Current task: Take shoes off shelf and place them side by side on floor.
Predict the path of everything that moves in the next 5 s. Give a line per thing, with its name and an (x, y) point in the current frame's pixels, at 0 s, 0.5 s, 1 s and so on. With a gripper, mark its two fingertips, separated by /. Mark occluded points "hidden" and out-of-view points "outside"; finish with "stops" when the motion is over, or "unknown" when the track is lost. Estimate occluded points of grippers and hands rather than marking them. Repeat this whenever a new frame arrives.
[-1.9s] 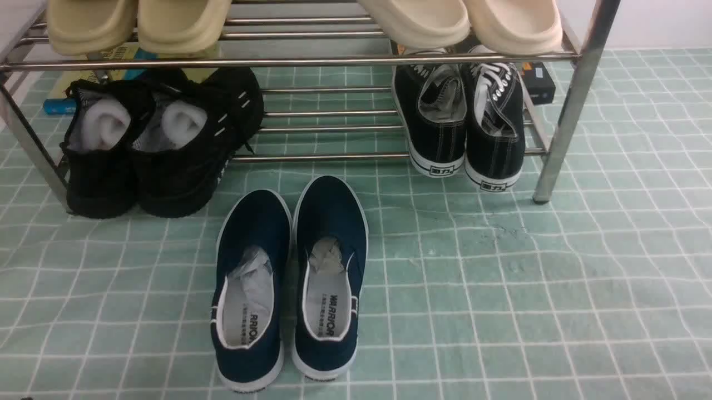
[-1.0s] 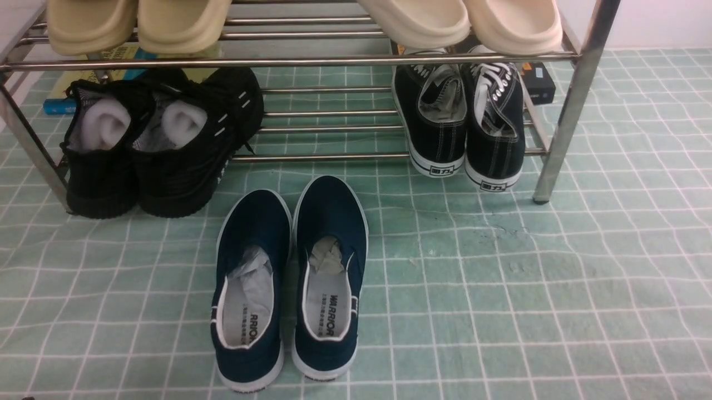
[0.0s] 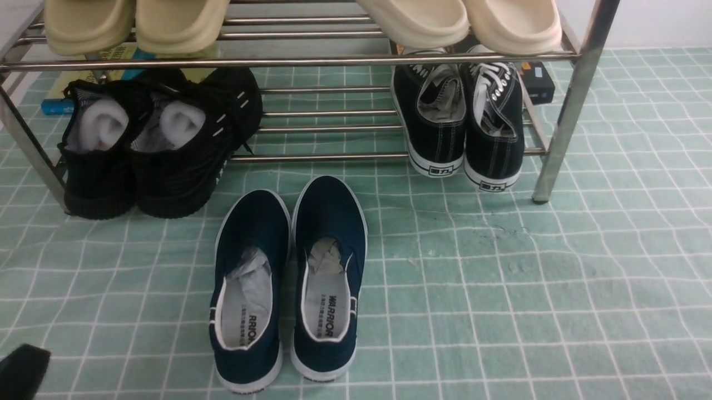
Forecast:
black knit sneaker: (115, 143) (115, 143) (115, 143) (115, 143) (112, 146) (110, 149) (53, 176) (46, 234) (54, 273) (65, 289) (65, 289)
robot's left gripper: (23, 360)/(24, 354) outside outside (44, 148)/(48, 146) (44, 148)/(73, 134) (81, 165)/(84, 164) outside outside outside outside/(6, 263) (21, 174)/(22, 174)

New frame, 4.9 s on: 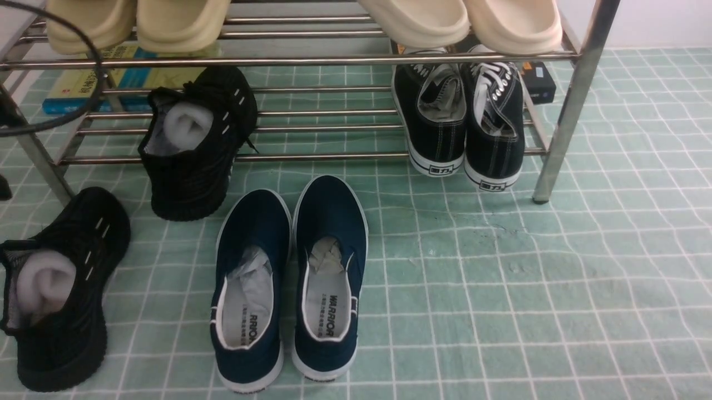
black knit sneaker: (199, 143) (199, 143) (199, 143) (199, 143) (199, 143) (168, 170) (140, 201) (130, 244) (150, 255) (164, 270) (164, 270)
robot's left gripper: outside/(1, 187) (53, 199)/(72, 191) (20, 166)/(33, 165) (126, 144)/(135, 141) (130, 159)/(165, 146) (153, 162)/(156, 161) (56, 183)/(57, 183) (81, 244)/(82, 243) (107, 261)/(110, 259) (100, 266)/(125, 257) (44, 318)/(44, 318)

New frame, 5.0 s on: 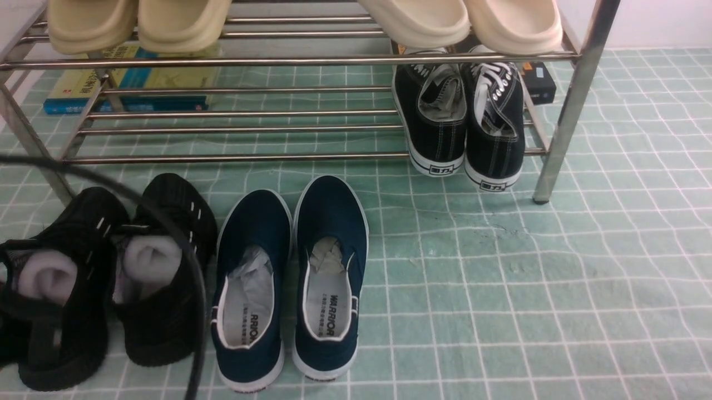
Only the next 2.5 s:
robot's left gripper: (44, 318)/(44, 318) (47, 384)/(47, 384) (29, 362)/(31, 363) (25, 397)/(28, 396) outside outside

